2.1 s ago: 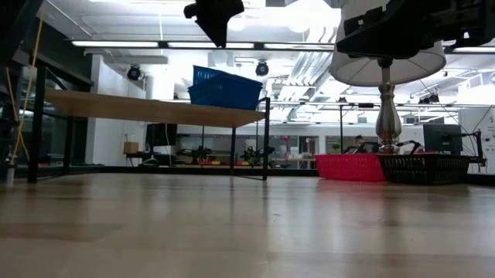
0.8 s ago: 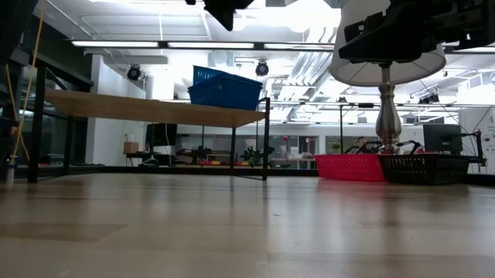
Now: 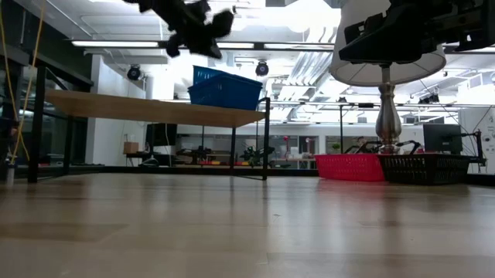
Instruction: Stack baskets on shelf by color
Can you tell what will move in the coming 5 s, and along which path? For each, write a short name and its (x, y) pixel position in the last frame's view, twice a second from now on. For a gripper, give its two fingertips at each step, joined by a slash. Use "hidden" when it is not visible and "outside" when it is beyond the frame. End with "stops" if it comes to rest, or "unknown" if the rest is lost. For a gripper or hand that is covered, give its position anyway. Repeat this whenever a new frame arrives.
robot's left gripper: (219, 57)/(219, 57) (215, 72)/(215, 72) (215, 73)/(215, 73) (215, 64)/(215, 64) (182, 77)/(182, 77) (187, 93)/(187, 93) (198, 88)/(198, 88) (200, 77)/(200, 77) (199, 14)/(199, 14) (180, 4)/(180, 4) outside
robot's right gripper: (342, 53)/(342, 53) (342, 53)/(342, 53) (342, 53)/(342, 53) (342, 53)/(342, 53) (342, 53)/(342, 53) (342, 53)/(342, 53) (342, 53)/(342, 53) (342, 54)/(342, 54) (340, 48)/(340, 48) (327, 14)/(327, 14) (381, 111)/(384, 111)

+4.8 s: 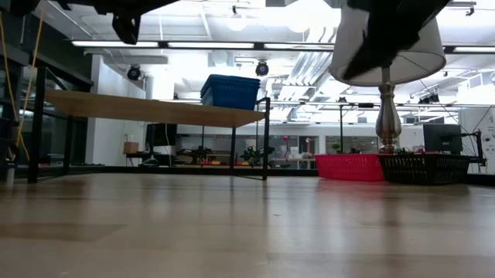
black plastic basket: (425, 168) (425, 168) (425, 168) (425, 168) (409, 146) (305, 69) (190, 22) (183, 51) (173, 69) (178, 83) (182, 84)
robot's right gripper: (345, 78)/(345, 80) (404, 143)/(413, 137) (397, 161)/(408, 155) (399, 175)/(407, 172) (415, 133)/(415, 133) outside (219, 2)/(219, 2) (199, 62)/(199, 62) (191, 69)/(191, 69) (193, 83)/(193, 83) (196, 84)/(196, 84)

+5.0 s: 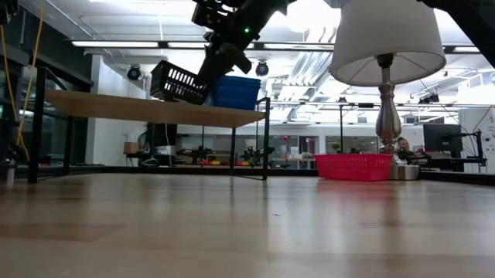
robot's right gripper: (196, 84)/(196, 84) (197, 85)/(196, 81) (203, 67)/(202, 62) (296, 24)/(289, 33) (471, 79)/(449, 86) outside outside outside outside outside outside

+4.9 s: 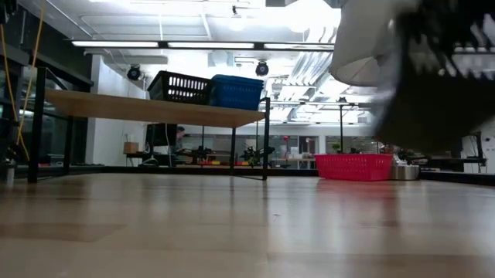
black plastic basket: (449, 81) hidden (186, 39) (175, 50) (180, 56) (183, 58) (183, 59) (182, 67) (181, 77) (179, 84) (179, 84)
robot's right gripper: (445, 51)/(445, 51) outside (202, 32)/(202, 32) (182, 61)/(182, 61) (183, 64)/(183, 64) (188, 68)/(188, 68) (191, 71)/(191, 71) (193, 72)/(192, 70) (194, 69)/(191, 61) (215, 51)/(211, 47) (302, 107)/(302, 107)

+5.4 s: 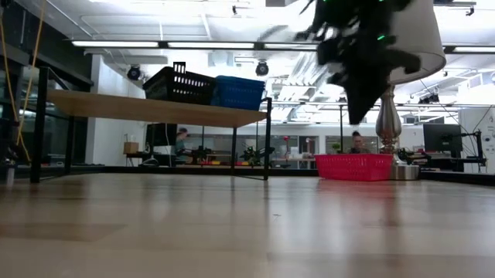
robot's left gripper: outside (184, 21)/(184, 21) (138, 67)/(138, 67) (138, 96)/(138, 96) (144, 98)/(144, 98) (139, 81)/(139, 81) (141, 90)/(141, 90) (142, 88)/(142, 88) (138, 86)/(138, 86) (143, 89)/(143, 89) (152, 86)/(152, 86)
robot's right gripper: (353, 127)/(353, 127) (345, 69)/(345, 69) (349, 81)/(349, 81) stops

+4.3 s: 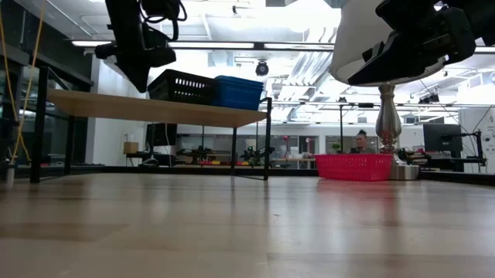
robot's left gripper: (141, 90)/(141, 90) (151, 87)/(151, 87) (147, 81)/(147, 81) (147, 30)/(147, 30) outside outside (75, 35)/outside outside outside outside outside

